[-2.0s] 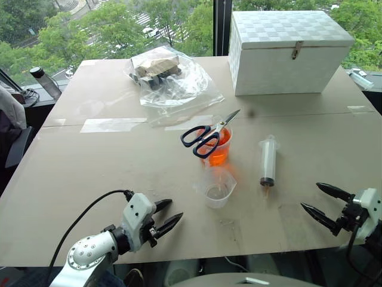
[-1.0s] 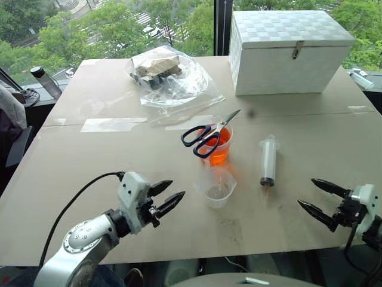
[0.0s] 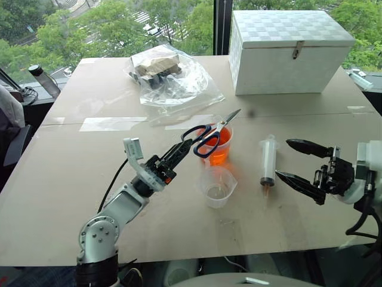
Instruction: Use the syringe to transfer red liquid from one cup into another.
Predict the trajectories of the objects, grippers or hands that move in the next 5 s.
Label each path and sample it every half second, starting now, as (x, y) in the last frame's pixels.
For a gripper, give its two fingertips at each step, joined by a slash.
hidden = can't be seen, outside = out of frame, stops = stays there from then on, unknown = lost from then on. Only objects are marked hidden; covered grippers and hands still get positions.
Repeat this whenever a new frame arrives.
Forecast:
blue-handled scissors: (207, 135) (207, 135) (207, 135) (204, 122) (142, 128) (93, 133) (100, 153) (93, 155) (89, 157) stops
large clear plastic syringe: (269, 163) (269, 163) (269, 163) (269, 163) (269, 163) (269, 163) (269, 163) (265, 162) (265, 159) (279, 158) (267, 133)
left gripper: (188, 144)/(192, 139) (190, 142)/(193, 138) (191, 141)/(194, 138) (189, 133)/(190, 130) (131, 139)/(132, 135) (84, 144)/(85, 141) (85, 129)/(82, 115) (143, 127)/(157, 148) (154, 120)/(155, 158) (158, 122)/(155, 164) (164, 103)/(164, 146)
right gripper: (286, 141)/(275, 172) (283, 136)/(272, 169) (282, 136)/(270, 169) (282, 137)/(270, 170) (270, 127)/(262, 161) (258, 121)/(254, 155) (263, 132)/(255, 160) (281, 136)/(261, 148) (274, 141)/(252, 149) (276, 142)/(261, 149) (262, 117)/(251, 130)

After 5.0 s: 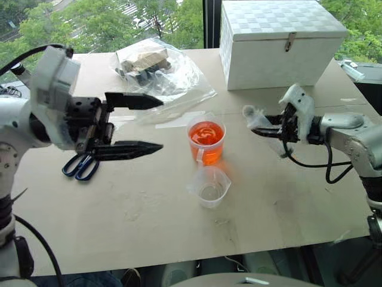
large clear plastic syringe: (267, 133) (238, 53) (218, 78) (202, 97) (201, 100) (201, 102) (201, 101) (200, 101) (200, 91) (205, 77) (212, 87)
left gripper: (164, 103)/(164, 146) (143, 0)/(156, 10) (165, 18)/(175, 35) (184, 37)/(192, 62) (196, 50)/(201, 65) (207, 63)/(210, 68) (209, 59)/(212, 63) (209, 56)/(211, 60) (196, 25)/(204, 43) (184, 4)/(191, 22) (175, 4)/(180, 21)
right gripper: (262, 117)/(251, 130) (248, 25)/(223, 33) (226, 55)/(203, 63) (209, 80)/(187, 88) (208, 82)/(186, 92) (207, 85)/(185, 95) (209, 85)/(187, 94) (208, 89)/(186, 98) (207, 80)/(185, 90) (214, 65)/(190, 74) (222, 75)/(197, 85)

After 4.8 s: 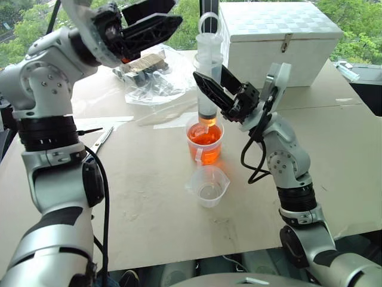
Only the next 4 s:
large clear plastic syringe: (208, 76) (218, 103) (216, 126) (209, 147) (209, 148) (207, 151) (205, 155) (206, 153) (209, 148)
left gripper: (175, 2)/(183, 19) (174, 8)/(175, 25) (192, 30)/(185, 50) (220, 59)/(205, 85) (226, 95)/(212, 120) (224, 112)/(215, 129) (220, 120)/(215, 131) (220, 105)/(212, 121) (221, 75)/(209, 99)
right gripper: (217, 63)/(193, 72) (229, 93)/(204, 104) (227, 115)/(203, 130) (217, 135)/(196, 154) (216, 136)/(196, 154) (214, 138)/(193, 157) (211, 140)/(191, 158) (213, 136)/(192, 154) (217, 132)/(195, 148)

